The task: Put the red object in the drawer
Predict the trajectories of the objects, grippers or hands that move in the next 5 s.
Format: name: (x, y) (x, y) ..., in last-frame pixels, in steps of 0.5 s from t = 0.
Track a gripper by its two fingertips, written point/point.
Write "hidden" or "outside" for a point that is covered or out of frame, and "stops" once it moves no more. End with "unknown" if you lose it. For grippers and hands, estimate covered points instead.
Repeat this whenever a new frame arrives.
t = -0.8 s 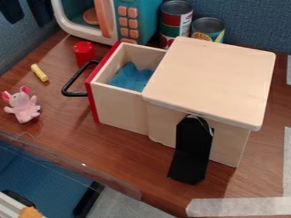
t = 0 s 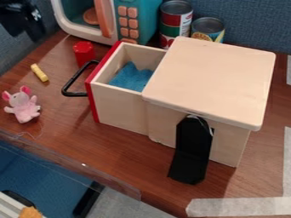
red hexagonal block: (85, 55) (85, 55) (85, 55) (85, 55) (85, 55) (81, 53) (80, 53) (74, 31) (66, 13) (69, 10) (103, 28)
black robot gripper: (15, 35)/(39, 40) (35, 35)/(58, 40) (55, 35)/(78, 40) (71, 37)/(93, 43) (70, 46)/(91, 52) (69, 49)/(87, 54) (67, 51)/(85, 54) (62, 26)/(79, 31) (53, 7)/(69, 12) (55, 3)/(71, 8) (90, 21)/(106, 27)

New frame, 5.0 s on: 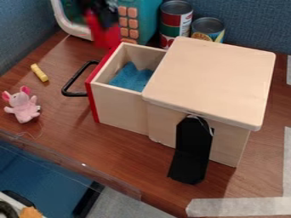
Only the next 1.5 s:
red hexagonal block: (103, 28) (139, 54) (143, 71) (138, 78)
black robot gripper: (90, 21)/(106, 27) (127, 49)/(142, 58) (132, 68)/(150, 78) (121, 62)/(141, 79)

